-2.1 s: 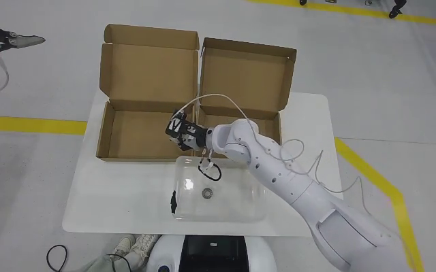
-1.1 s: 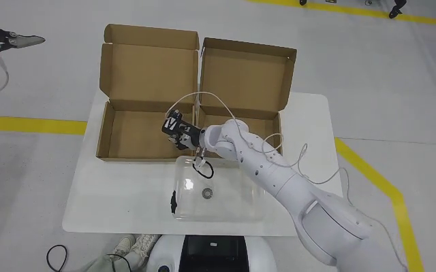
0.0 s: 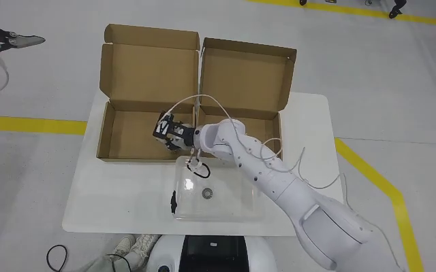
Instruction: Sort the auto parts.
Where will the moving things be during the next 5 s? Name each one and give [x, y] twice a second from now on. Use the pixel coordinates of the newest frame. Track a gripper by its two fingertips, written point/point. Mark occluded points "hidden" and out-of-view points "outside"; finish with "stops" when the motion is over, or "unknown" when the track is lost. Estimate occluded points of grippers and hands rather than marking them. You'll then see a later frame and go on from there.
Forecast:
robot's right gripper: [156, 143]/[161, 128] [163, 168]/[167, 143] [189, 198]/[192, 151] [191, 202]/[193, 153] [191, 202]/[193, 153] [192, 211]/[196, 163] [203, 212]/[209, 168] [202, 210]/[203, 182] [205, 208]/[205, 183] [205, 207]/[205, 184] [200, 211]/[200, 180]

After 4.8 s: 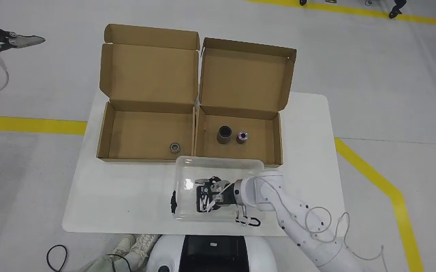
small metal bearing: hidden hidden hidden hidden hidden hidden [197, 179] [185, 154] [181, 127] [174, 115] [170, 115]
robot's right gripper: [198, 208]/[198, 184] [203, 217]/[202, 174] [201, 216]/[200, 176] [205, 215]/[204, 181] [206, 210]/[205, 185] [205, 195]/[205, 192] [194, 187]/[194, 183] [177, 162]/[178, 157] [173, 136]/[174, 130] [169, 123]/[170, 116] [167, 126]/[168, 120]

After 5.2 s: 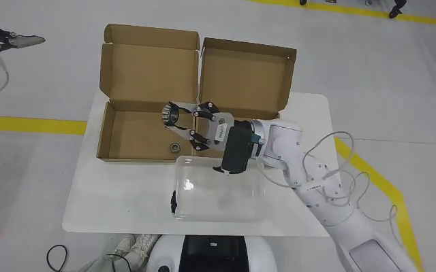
small metal bearing: [170, 115] [166, 121] [167, 120] [170, 123] [171, 127] [172, 129] hidden hidden hidden hidden [180, 140]
robot's right gripper: [167, 126]/[168, 120] [160, 131]/[160, 126] [163, 126]/[163, 122] [167, 129]/[168, 126] [167, 129]/[168, 126] [170, 135]/[171, 132] [171, 136]/[172, 133] [171, 137]/[174, 129] [165, 138]/[170, 124] [156, 136]/[160, 120] [182, 137]/[191, 118]

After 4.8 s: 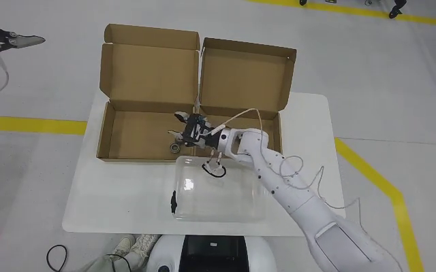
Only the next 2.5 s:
robot's right gripper: [168, 136]/[174, 118] [204, 143]/[223, 116] [236, 152]/[272, 122] [275, 162]/[319, 147] [295, 167]/[344, 160] [295, 167]/[344, 160]

